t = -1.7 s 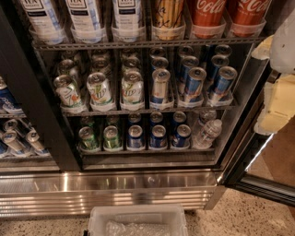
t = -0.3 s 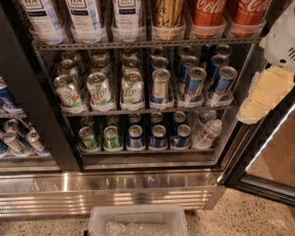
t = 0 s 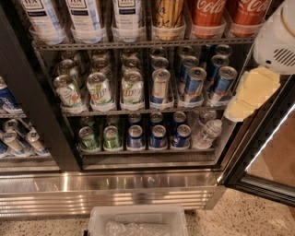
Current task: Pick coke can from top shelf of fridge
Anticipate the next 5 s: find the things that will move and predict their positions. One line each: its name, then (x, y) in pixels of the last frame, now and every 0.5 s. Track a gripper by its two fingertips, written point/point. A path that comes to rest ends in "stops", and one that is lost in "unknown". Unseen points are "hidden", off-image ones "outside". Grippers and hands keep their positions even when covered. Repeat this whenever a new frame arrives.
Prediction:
robot gripper with yellow fingers: (229, 118)/(247, 81) (212, 103)/(224, 86) (203, 93)/(212, 86) (203, 90)/(211, 83) (201, 82)/(209, 77) (198, 76)/(207, 71) (198, 76)/(206, 71) (195, 71)/(203, 67) stops

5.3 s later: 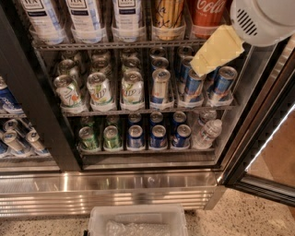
robot gripper with yellow fingers: (195, 71)/(204, 67) (195, 59)/(204, 56) (194, 59)/(202, 56) (194, 59)/(202, 56) (194, 59)/(202, 56) (196, 58)/(204, 56) (195, 58)/(204, 55) (195, 58)/(204, 55) (191, 56)/(209, 51) (188, 53)/(224, 46) (195, 53)/(251, 45)

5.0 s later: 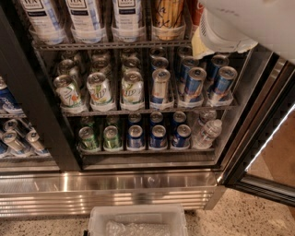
robot gripper with yellow fingers: (195, 53)/(251, 45) (179, 50)/(270, 42) (167, 47)/(279, 40) (179, 47)/(265, 43) (195, 42)/(254, 41) (217, 35)/(236, 35) (225, 37)/(238, 36) (218, 38)/(230, 37) (198, 29)/(212, 26) (190, 21)/(204, 19) (186, 18)/(201, 16)

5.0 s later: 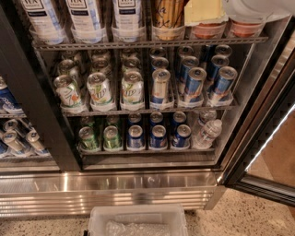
robot gripper with yellow fingers: (186, 18)/(201, 16) (187, 15)/(202, 13) (190, 8)/(205, 6) (200, 7)/(224, 6) (205, 6)/(240, 6) (214, 5)/(252, 6) (223, 4)/(265, 6) (221, 4)/(264, 6) (216, 3)/(260, 5) stops

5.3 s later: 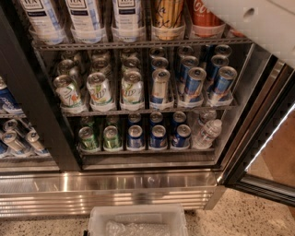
red Coca-Cola can: (249, 15) (249, 15) (248, 15) (246, 14) (245, 12) (244, 11) (244, 12) (245, 15) stops
robot gripper with yellow fingers: (218, 2)/(260, 5) (218, 2)/(260, 5) (221, 4)/(262, 6) (225, 6)/(263, 6) (226, 6)/(262, 6) (227, 5)/(261, 5) (224, 5)/(261, 5) (213, 3)/(258, 3) (202, 1)/(254, 2) (208, 1)/(256, 2) (213, 1)/(257, 2)

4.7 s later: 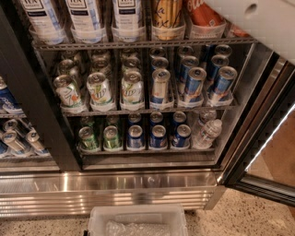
robot gripper with yellow fingers: (210, 1)/(256, 2) (215, 1)/(258, 2) (219, 1)/(259, 2) (222, 1)/(259, 2) (220, 1)/(259, 2) (221, 1)/(259, 2) (223, 1)/(260, 2) stops

